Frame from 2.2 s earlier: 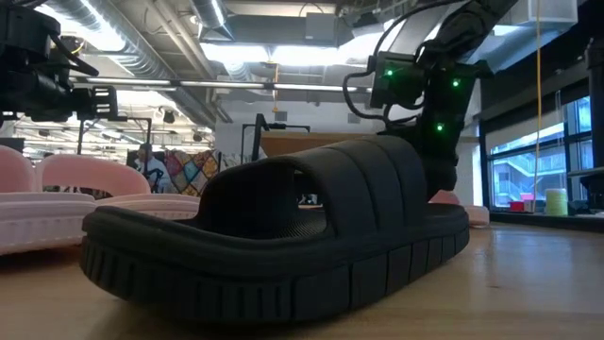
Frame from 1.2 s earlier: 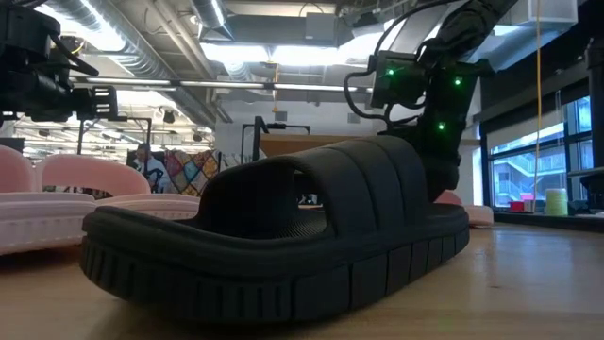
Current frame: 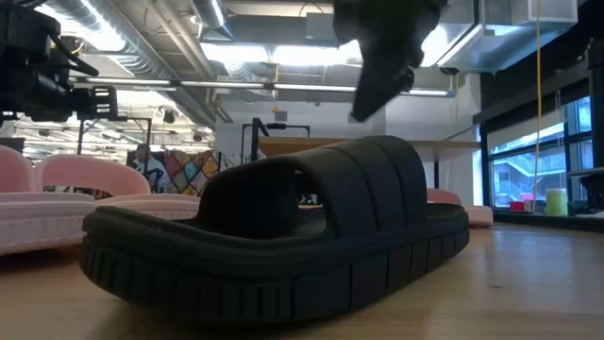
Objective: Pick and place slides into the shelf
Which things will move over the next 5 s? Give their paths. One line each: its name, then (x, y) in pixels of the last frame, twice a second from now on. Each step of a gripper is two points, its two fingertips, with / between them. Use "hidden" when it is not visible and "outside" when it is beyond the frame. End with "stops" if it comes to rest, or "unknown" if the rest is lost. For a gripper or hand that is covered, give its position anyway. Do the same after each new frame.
black slide sandal: (278, 236) (278, 236) (278, 236) (280, 235) (281, 233) (272, 204) (278, 77) (362, 2) (403, 9) (430, 54) (413, 94)
robot's right gripper: (355, 115)/(359, 122) outside/(349, 32) (351, 44)/(363, 91) (346, 82)/(360, 127) (308, 110)/(326, 162) (306, 147)/(311, 160) outside outside outside (414, 38)/(415, 39) (398, 78)/(399, 79)

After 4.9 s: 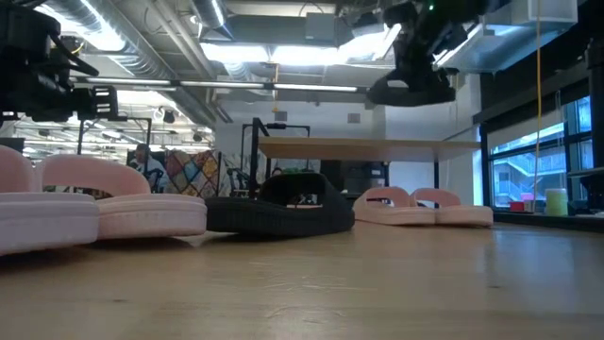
black slide sandal: (412, 89) (421, 114) (435, 121) (440, 123) stops
robot's left gripper: (73, 113)/(88, 113) (79, 114)/(94, 113) (79, 114)/(94, 113) (79, 114)/(94, 113) (79, 114)/(94, 113) (79, 114)/(94, 113) (79, 114)/(94, 113) (79, 114)/(94, 113) (91, 114)/(105, 113) stops
robot's right gripper: (398, 73)/(399, 74) (406, 101)/(407, 101) (418, 111)/(419, 112) (420, 116)/(422, 118) (414, 110)/(420, 119) (413, 109)/(419, 118) (416, 109)/(422, 119) (415, 111)/(422, 119) (411, 111)/(418, 120) (411, 111)/(418, 120) (421, 116)/(428, 125)

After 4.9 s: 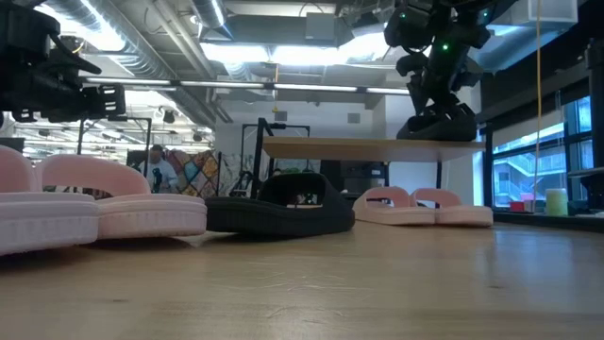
robot's right gripper: (418, 115)/(425, 124) (421, 117)/(427, 126) (426, 110)/(433, 118) (422, 93)/(430, 99) (385, 36)/(399, 45) (351, 87)/(365, 89) (310, 141)/(324, 142) (281, 129)/(293, 131) (302, 161)/(312, 159) (306, 183)/(315, 178) (310, 179)/(316, 174)

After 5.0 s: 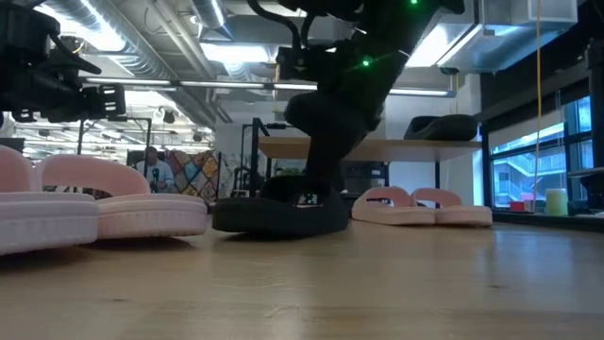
black slide sandal: (282, 210) (282, 210) (281, 210) (292, 147) (305, 69) (337, 28) (375, 67) (382, 114) (385, 124) (386, 122) (387, 120)
robot's right gripper: (310, 179)/(316, 174) (307, 173)/(318, 163) (309, 186)/(321, 172) (317, 187)/(321, 183) (301, 88)/(301, 88) outside (372, 59)/(372, 59) (386, 111)/(386, 110) (384, 115)/(384, 115) (384, 116)/(384, 116) (390, 119)/(390, 118)

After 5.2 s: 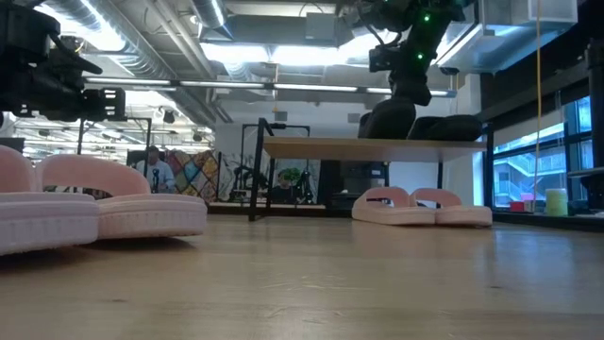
black slide sandal: (388, 120) (391, 115) (394, 120) (397, 125) stops
robot's left gripper: (92, 114)/(105, 114) (92, 114)/(105, 114) (92, 114)/(105, 114) (92, 114)/(105, 114) (92, 114)/(105, 114) (92, 114)/(105, 114) (92, 114)/(105, 114) (101, 115)/(114, 114) (155, 90)/(159, 83) (158, 4)/outside (232, 37)/(234, 30)
robot's right gripper: (390, 118)/(390, 117) (392, 107)/(392, 107) (398, 124)/(397, 123) (399, 127)/(399, 125) (404, 117)/(404, 109) (406, 106)/(408, 98) (366, 35)/(373, 42) (331, 38)/(336, 46) (323, 54)/(326, 64) (362, 58)/(364, 71) (388, 87)/(386, 98)

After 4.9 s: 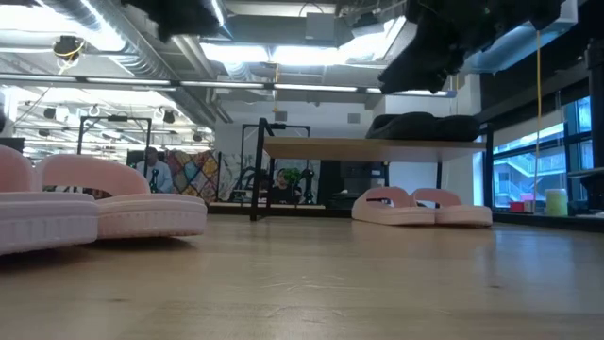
robot's left gripper: (219, 34)/(221, 26) (272, 23)/(275, 17) (284, 35)/(286, 23) (282, 43)/(292, 20) (227, 88)/(235, 72) (133, 167)/(135, 169) (119, 173)/(123, 179) (97, 150)/(103, 160) (80, 167)/(84, 184) (63, 164)/(65, 183) (60, 176)/(61, 181)
robot's right gripper: (380, 78)/(380, 90) (408, 99)/(402, 109) (425, 106)/(416, 115) (425, 107)/(415, 115) (425, 107)/(415, 114) (419, 101)/(408, 108) (417, 100)/(406, 108) (414, 104)/(404, 109) (407, 110)/(400, 114) (414, 117)/(405, 120) (413, 116)/(405, 120)

